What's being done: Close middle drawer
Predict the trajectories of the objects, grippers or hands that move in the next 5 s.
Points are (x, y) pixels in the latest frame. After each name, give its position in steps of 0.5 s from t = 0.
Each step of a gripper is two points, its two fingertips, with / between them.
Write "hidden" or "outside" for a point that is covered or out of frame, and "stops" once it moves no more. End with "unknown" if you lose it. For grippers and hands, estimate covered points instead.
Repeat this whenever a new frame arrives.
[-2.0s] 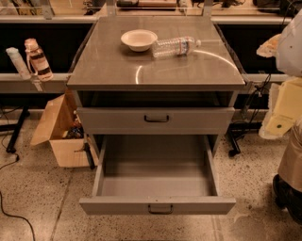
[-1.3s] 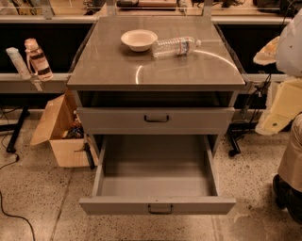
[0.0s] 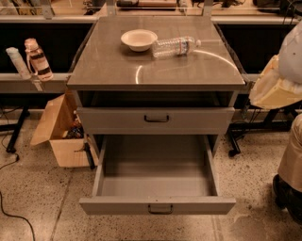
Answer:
robot gripper: (251, 96)/(252, 102) (246, 116)/(248, 123) (241, 137)/(243, 144) (231, 151)/(234, 158) (221, 164)/(225, 172) (214, 177)/(219, 186) (212, 180)/(217, 188) (211, 186)/(216, 194) (209, 193)/(214, 201) (208, 201)/(213, 209) (206, 205)/(211, 213)

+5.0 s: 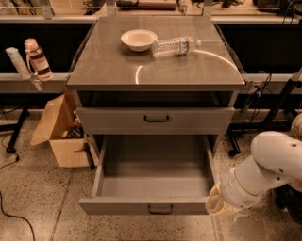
robot gripper: (206, 205)/(211, 213) (205, 209)/(210, 216) (205, 212)/(209, 220) (205, 219)/(209, 225) (203, 223)/(208, 229) (201, 218)/(205, 224) (198, 212)/(201, 218) (198, 214)/(202, 220) (200, 214)/(203, 220) (200, 213)/(204, 218) (198, 210)/(201, 216)

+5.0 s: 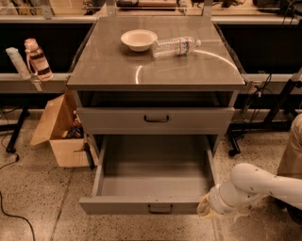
grey drawer with black handle: (157, 174) (157, 169) (157, 167) (157, 165) (156, 161) (156, 157) (156, 156) (156, 153) (156, 151) (156, 147) (156, 146)
robot gripper: (198, 210)/(201, 216) (194, 205)/(198, 210) (193, 202)/(197, 207) (193, 198)/(197, 204) (192, 190)/(196, 196) (192, 184)/(196, 189) (194, 184)/(198, 189) (195, 182)/(199, 187) (199, 177)/(202, 183) (204, 170)/(207, 176) (213, 160)/(216, 164)

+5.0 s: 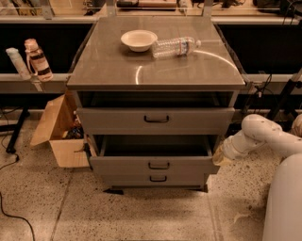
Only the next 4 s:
grey drawer with black handle: (156, 146) (155, 146) (155, 146) (156, 145) (156, 144) (156, 142) (156, 142) (156, 140) (156, 138)
robot gripper: (213, 160)/(216, 164) (212, 160)/(215, 165) (212, 161)/(215, 166) (212, 161)/(215, 166) (212, 158)/(215, 163) (213, 155)/(215, 160) (213, 154)/(216, 159) (213, 149)/(219, 167) (213, 143)/(223, 176)

